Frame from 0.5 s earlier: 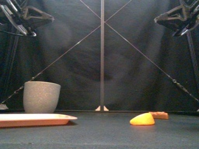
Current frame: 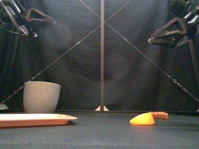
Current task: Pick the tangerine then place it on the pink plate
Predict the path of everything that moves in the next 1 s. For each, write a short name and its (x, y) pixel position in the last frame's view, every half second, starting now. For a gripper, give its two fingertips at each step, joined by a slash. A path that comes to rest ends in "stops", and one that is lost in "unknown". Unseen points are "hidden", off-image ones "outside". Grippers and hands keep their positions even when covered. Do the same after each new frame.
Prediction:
right gripper: (148, 40)/(150, 42) (139, 67)/(142, 69) (157, 107)/(140, 103)

